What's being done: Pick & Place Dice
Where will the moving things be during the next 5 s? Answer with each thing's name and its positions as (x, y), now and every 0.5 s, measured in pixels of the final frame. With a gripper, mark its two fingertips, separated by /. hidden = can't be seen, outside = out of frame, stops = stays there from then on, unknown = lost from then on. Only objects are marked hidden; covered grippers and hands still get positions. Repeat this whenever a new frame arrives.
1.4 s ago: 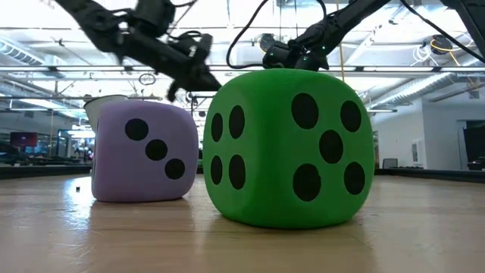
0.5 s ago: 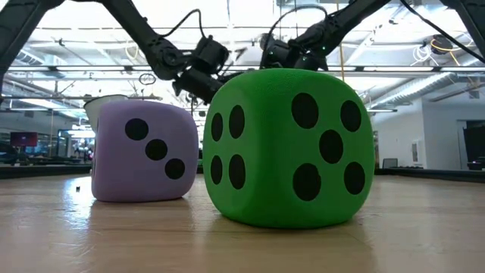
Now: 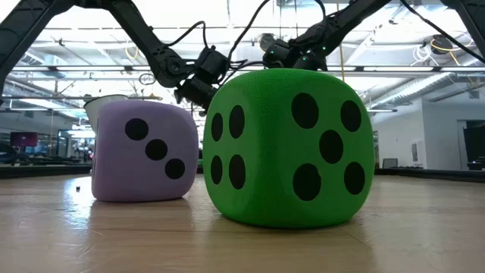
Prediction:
robot's left gripper: (263, 129)/(264, 128) (268, 112)/(269, 110) (261, 101)/(261, 101) (224, 67)/(224, 67) (228, 112)/(228, 112) (245, 129)/(246, 128) (250, 131)/(250, 130) (253, 129)/(253, 129) (244, 133)/(244, 133) (245, 130)/(245, 130) (249, 146)/(250, 146)
robot's right gripper: (263, 134)/(258, 131) (271, 139)/(263, 136) (265, 127)/(263, 122) (279, 103)/(276, 104) (289, 125)/(289, 125) (285, 135)/(285, 135) (280, 144)/(280, 144) (272, 142)/(272, 142) (288, 117)/(288, 117) (319, 132)/(319, 132) (335, 150)/(335, 150)

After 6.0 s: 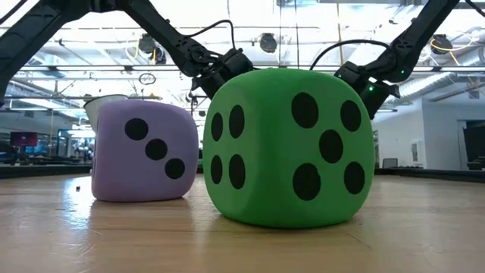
robot's left gripper: (260, 141)/(260, 141) (245, 96)/(245, 96) (203, 64)/(203, 64) (192, 79)/(192, 79) (195, 70)/(195, 70) (195, 70)/(195, 69) (194, 71)/(195, 70) (194, 71)/(194, 70) (194, 72)/(194, 71) (186, 53)/(186, 52) (172, 49)/(172, 49)
robot's right gripper: (327, 158)/(327, 158) (332, 140)/(332, 140) (324, 133)/(324, 133) (329, 136)/(325, 135) (331, 157)/(328, 154) (330, 162)/(330, 162) (338, 166)/(338, 166) (342, 166)/(342, 166) (337, 145)/(333, 145) (313, 65)/(311, 70) (333, 70)/(333, 71)

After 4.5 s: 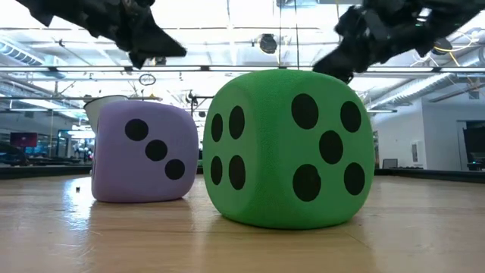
robot's left gripper: (186, 53)/(186, 52) (172, 49)/(172, 49) (169, 45)/(169, 43) (143, 80)/(142, 79) (189, 43)/(169, 32) (207, 79)/(151, 58) (199, 80)/(119, 70) (184, 125)/(97, 114) (193, 122)/(109, 116) (193, 107)/(106, 104) (190, 114)/(107, 109)
robot's right gripper: (313, 65)/(311, 70) (333, 70)/(333, 71) (339, 78)/(339, 78) stops

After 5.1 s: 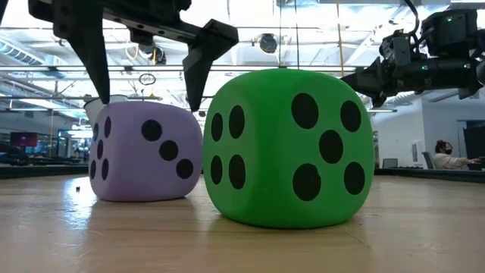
robot's left gripper: (191, 115)/(109, 109) (180, 126)/(100, 112) (176, 137)/(97, 127) (173, 157)/(95, 152) (179, 164)/(103, 162) (214, 114)/(172, 114) (255, 71)/(259, 71) (249, 115)/(255, 116) (250, 133)/(253, 137) (252, 142)/(256, 147) (254, 136)/(259, 138)

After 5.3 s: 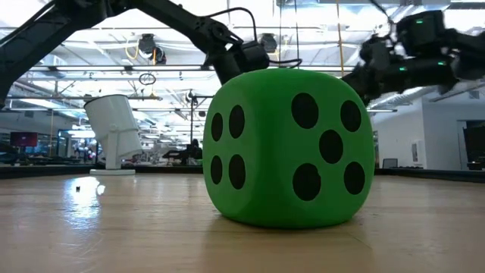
robot's left gripper: (256, 136)/(260, 137) (257, 136)/(261, 136) (260, 137)/(262, 137) (265, 136)/(264, 137) (269, 130)/(269, 131) (249, 108)/(250, 110) (255, 112)/(255, 112) (253, 127)/(253, 127) (251, 143)/(251, 143) (253, 124)/(253, 124) (221, 114)/(221, 114)
robot's right gripper: (322, 88)/(322, 88) (278, 108)/(278, 108) (263, 131)/(263, 131) (262, 135)/(262, 135) (264, 137)/(264, 137) (258, 120)/(258, 120) (300, 116)/(300, 116) (313, 108)/(313, 108) (314, 109)/(314, 109) (312, 107)/(312, 107) (338, 143)/(338, 143)

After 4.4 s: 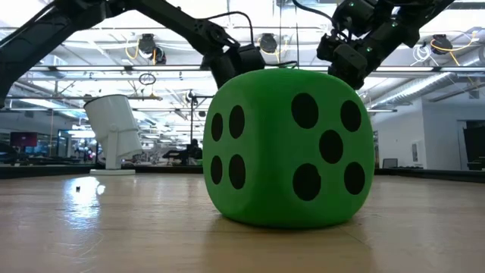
robot's left gripper: (252, 137)/(252, 137) (226, 102)/(226, 101) (212, 140)/(213, 140) (219, 151)/(219, 151) (238, 148)/(238, 148) (225, 101)/(225, 100) (158, 46)/(158, 46) (141, 55)/(141, 55) (140, 75)/(140, 74) stops
robot's right gripper: (312, 107)/(312, 107) (327, 129)/(327, 129) (338, 131)/(338, 131) (350, 131)/(350, 131) (348, 140)/(348, 140) (341, 127)/(341, 127) (338, 115)/(338, 115) (325, 85)/(325, 85) (317, 71)/(317, 71) (293, 66)/(281, 76) (320, 58)/(282, 79)

